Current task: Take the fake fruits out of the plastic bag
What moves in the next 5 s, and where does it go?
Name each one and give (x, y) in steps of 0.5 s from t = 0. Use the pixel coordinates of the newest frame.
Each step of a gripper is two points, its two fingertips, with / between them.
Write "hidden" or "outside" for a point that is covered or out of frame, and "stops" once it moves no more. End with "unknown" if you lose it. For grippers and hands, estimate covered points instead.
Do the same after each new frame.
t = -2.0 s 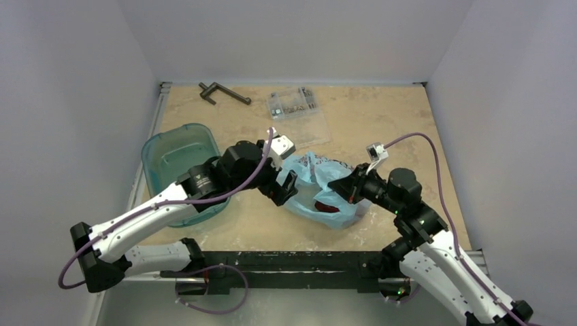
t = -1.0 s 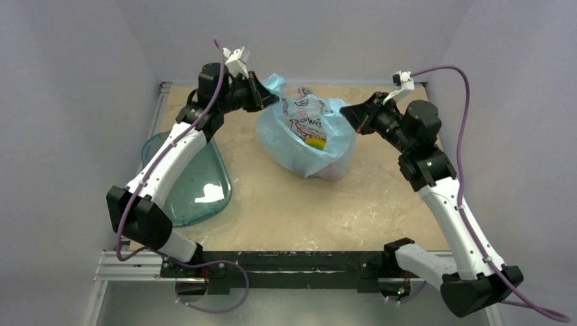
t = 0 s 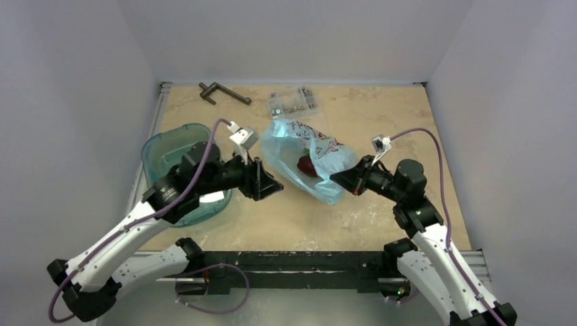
dark red fake apple: (307, 166) hidden hidden hidden (305, 164) hidden (310, 168) (317, 171) (319, 174) (321, 175) (317, 179)
green fake fruit: hidden hidden hidden hidden (307, 150) hidden hidden hidden (325, 164) hidden (328, 167)
robot's left gripper: (274, 177)/(283, 185) (306, 168)/(316, 174) (299, 169)/(308, 172) (288, 188)/(297, 191) (290, 189)/(301, 192) (289, 188)/(301, 191) (288, 188)/(303, 192) (305, 169)/(318, 173) (302, 162)/(324, 167) (310, 163)/(329, 168) (306, 165)/(325, 171)
robot's right gripper: (330, 176)/(331, 175) (332, 185)/(332, 184) (337, 186)/(338, 186) (340, 179)/(355, 178) (308, 170)/(336, 165) (301, 160)/(332, 158) (338, 186)/(340, 186) (329, 183)/(330, 182) (330, 186)/(331, 186) (331, 186)/(332, 186) (332, 190)/(333, 190)

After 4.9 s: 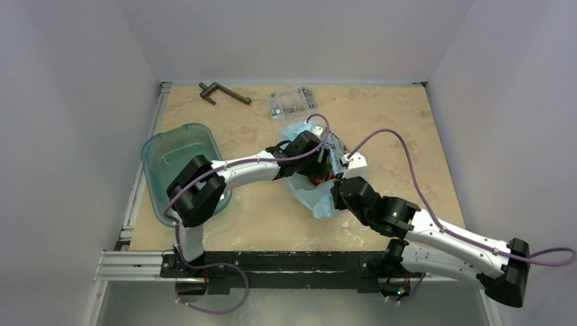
dark red fake apple: (318, 177) (308, 188) (305, 196) (306, 198) (306, 198) (304, 198) (302, 200) (298, 202) (305, 185) (286, 185) (250, 185)
robot's left gripper: (306, 166)/(325, 172) (298, 165)/(317, 172) (279, 177)/(281, 177) (302, 192)/(305, 194) (309, 182)/(321, 185) (298, 186)/(316, 191) (295, 189)/(314, 194) (294, 194)/(312, 200) (309, 170)/(327, 177) (299, 170)/(311, 179) (218, 167)/(239, 169)

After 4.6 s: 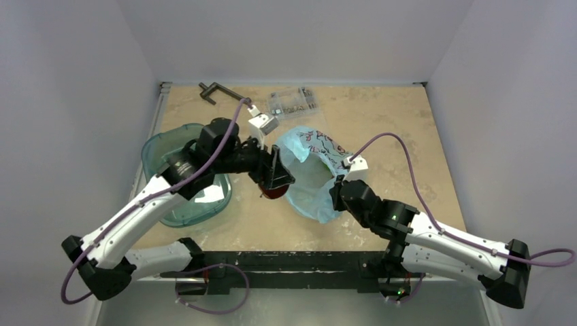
light blue plastic bag: (312, 173) (311, 173) (311, 173) (311, 173) (311, 173) (296, 165) (290, 179) (290, 161) (289, 163) (294, 172) (299, 170)
dark red fake apple: (274, 186) (242, 185) (216, 185) (218, 189) (221, 193) (221, 194) (221, 194) (221, 194) (221, 194) hidden (221, 194)
green fake fruit: (326, 164) (326, 164) (326, 164) hidden hidden hidden (288, 190) hidden (296, 156) hidden hidden
robot's left gripper: (282, 168)/(294, 178) (202, 171)/(224, 171) (200, 174)/(219, 171) (205, 183)/(223, 179) (203, 184)/(227, 176) (232, 174)/(251, 171) (267, 185)/(279, 191) (277, 173)/(288, 179) (289, 185)/(301, 189) (293, 186)/(301, 187) (303, 173)/(310, 173)
robot's right gripper: (330, 190)/(331, 190) (330, 190)/(331, 190) (330, 190)/(331, 190) (330, 190)/(331, 190) (329, 191)/(330, 190) (297, 169)/(298, 168) (310, 190)/(311, 190) (295, 136)/(296, 136) (315, 182)/(316, 182) (317, 192)/(318, 191) (309, 188)/(310, 187)

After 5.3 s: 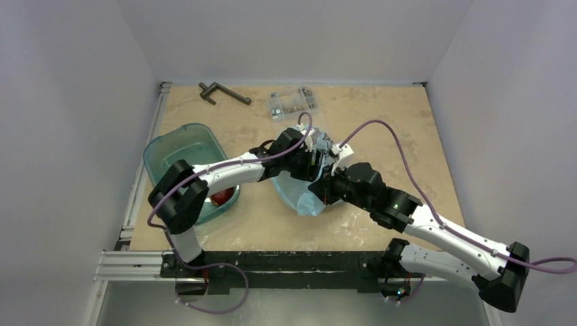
light blue plastic bag: (305, 170) (312, 179) (312, 184) (313, 182) (313, 182) (312, 183) (306, 184) (309, 186) (299, 170) (301, 174) (305, 176)
bright red fake apple: hidden hidden hidden hidden hidden (329, 188) (317, 192) (318, 193) (309, 178) (312, 180) (314, 182)
robot's left gripper: (313, 177)/(327, 180) (318, 180)/(331, 184) (299, 200)/(313, 204) (300, 191)/(314, 196) (292, 192)/(307, 196) (290, 193)/(305, 198) (291, 187)/(306, 192) (294, 188)/(309, 193) (292, 186)/(308, 190) (293, 182)/(310, 186) (305, 170)/(318, 172)
robot's right gripper: (309, 186)/(310, 186) (325, 192)/(326, 192) (331, 211)/(355, 213) (310, 186)/(337, 183) (319, 188)/(348, 189) (334, 196)/(344, 197) (312, 185)/(313, 185) (331, 214)/(332, 214) (315, 183)/(316, 183) (319, 184)/(320, 184) (319, 188)/(320, 188)

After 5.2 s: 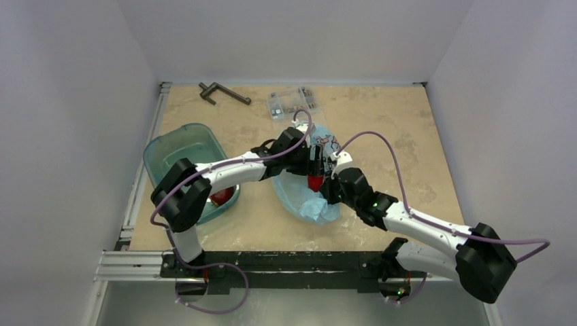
light blue plastic bag: (307, 176) (311, 181) (299, 183) (299, 182) (299, 181) (300, 184) stops
bright red fake apple: (316, 182) (319, 184) (295, 183) (301, 170) (307, 168) (303, 177) (297, 190) (296, 193) (296, 192) (296, 192) (304, 189)
robot's left gripper: (306, 169)/(325, 172) (310, 182)/(329, 186) (284, 182)/(303, 185) (290, 175)/(308, 179) (302, 172)/(314, 176) (293, 188)/(308, 191) (283, 184)/(304, 190) (285, 185)/(304, 191) (287, 179)/(301, 184) (285, 184)/(307, 191) (291, 185)/(307, 190)
robot's right gripper: (319, 188)/(320, 188) (329, 198)/(330, 198) (317, 198)/(318, 198) (319, 194)/(320, 194) (319, 195)/(320, 195) (326, 193)/(327, 193) stops

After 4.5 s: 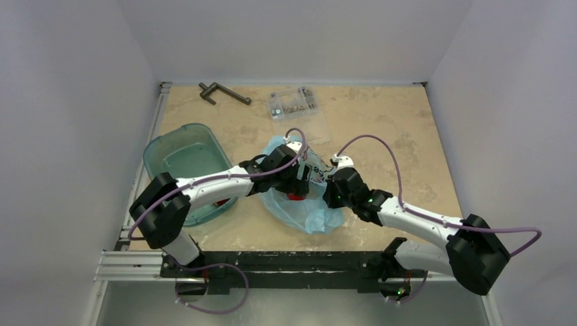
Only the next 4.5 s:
bright red fake apple: (296, 192) (305, 188) (308, 183) (260, 169) (219, 167) (216, 174) (220, 176) (220, 176) (220, 173) (220, 170)
robot's left gripper: (286, 184)/(307, 191) (291, 185)/(307, 190) (307, 174)/(318, 177) (249, 153)/(266, 158) (202, 164)/(222, 165) (204, 170)/(222, 169) (203, 177)/(230, 174) (212, 170)/(240, 166) (270, 179)/(284, 183) (297, 184)/(303, 186)

